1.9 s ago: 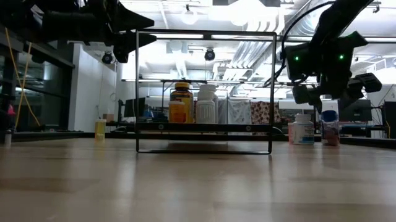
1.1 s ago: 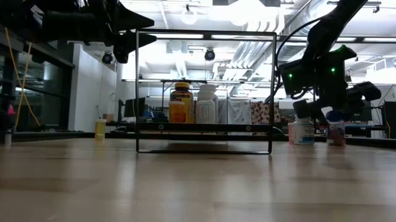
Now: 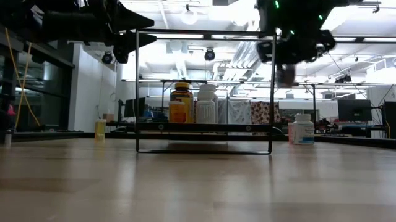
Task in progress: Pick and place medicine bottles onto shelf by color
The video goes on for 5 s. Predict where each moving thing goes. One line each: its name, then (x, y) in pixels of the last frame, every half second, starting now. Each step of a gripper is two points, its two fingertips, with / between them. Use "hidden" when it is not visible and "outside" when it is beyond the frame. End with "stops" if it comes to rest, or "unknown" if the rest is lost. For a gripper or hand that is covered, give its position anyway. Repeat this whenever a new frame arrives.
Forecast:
Tums bottle with blue cap: (286, 70) (236, 83) (222, 91) (217, 95) (212, 89) (204, 88) (201, 91) (204, 102) stops
robot's right gripper: (278, 67)/(289, 65) (226, 80)/(235, 81) (216, 86)/(224, 87) (211, 91)/(219, 92) (206, 88)/(213, 90) (199, 82)/(203, 84) (197, 85)/(199, 87) (201, 99)/(201, 99) stops

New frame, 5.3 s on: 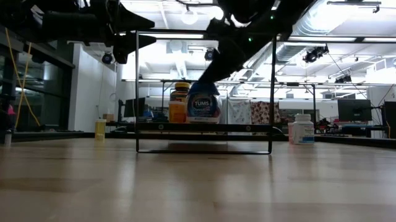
white bottle with blue label: (303, 129) (303, 129) (303, 129) (303, 129) (303, 129) (303, 129) (303, 129) (298, 123) (288, 112) (272, 96) (254, 86)
robot's right gripper: (198, 84)/(200, 86) (214, 66)/(217, 70) (265, 65)/(276, 73) (282, 88)/(297, 94) (291, 103)/(308, 109) (290, 111)/(308, 115) (290, 118)/(309, 120) (293, 119)/(309, 121) (290, 111)/(300, 112) (258, 75)/(267, 78) (254, 72)/(262, 75)

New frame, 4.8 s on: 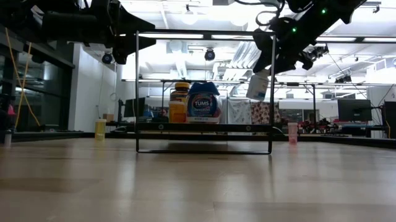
white bottle with blue label: (259, 85) (241, 89) (218, 94) (213, 106) (213, 106) (214, 107) (213, 105) (212, 104) (213, 106) (215, 109) (215, 109)
robot's right gripper: (255, 72)/(263, 75) (246, 72)/(254, 76) (215, 83)/(222, 85) (209, 96)/(215, 97) (209, 97)/(216, 97) (210, 96)/(218, 95) (208, 97)/(216, 97) (205, 95)/(214, 95) (208, 87)/(220, 87) (231, 69)/(244, 72) (265, 67)/(278, 75)

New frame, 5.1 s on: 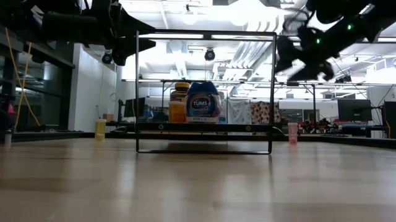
small pink pill vial: (293, 133) (293, 133) (293, 133) (293, 133) (293, 133) (293, 133) (293, 133) (293, 133) (293, 132) (287, 126) (252, 99)
robot's right gripper: (271, 73)/(286, 81) (285, 112)/(303, 116) (281, 122)/(299, 125) (282, 123)/(301, 125) (282, 123)/(301, 126) (281, 124)/(299, 127) (284, 126)/(300, 128) (287, 126)/(297, 128) (288, 126)/(297, 127) (285, 121)/(293, 122) (248, 87)/(253, 90)

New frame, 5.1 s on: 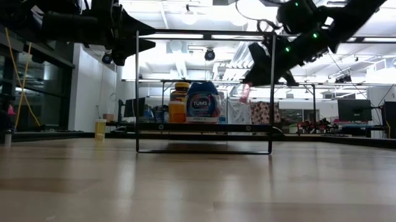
small pink pill vial: (245, 94) (226, 101) (224, 103) (222, 104) (220, 106) (223, 113) (224, 114) stops
robot's right gripper: (243, 83)/(249, 86) (222, 91)/(227, 93) (206, 98)/(211, 100) (206, 99)/(212, 101) (207, 100)/(212, 102) (216, 106)/(222, 105) (214, 104)/(220, 104) (220, 107)/(227, 107) (222, 107)/(229, 108) (219, 108)/(229, 108) (220, 105)/(231, 106)

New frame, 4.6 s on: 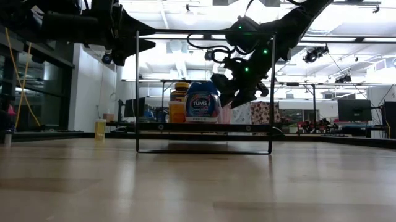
robot's left gripper: (155, 43)/(156, 32) (155, 43)/(156, 32) (155, 43)/(156, 32) (155, 44)/(156, 32) (155, 44)/(156, 32) (155, 44)/(156, 32) (159, 52)/(160, 41) stops
robot's right gripper: (219, 108)/(230, 108) (221, 103)/(233, 104) (219, 76)/(230, 80) (221, 78)/(232, 82) (222, 79)/(225, 81) (218, 87)/(218, 87) (209, 88)/(209, 88) (206, 95)/(206, 95) (211, 103)/(211, 103) (220, 108)/(220, 108) (222, 101)/(222, 101)

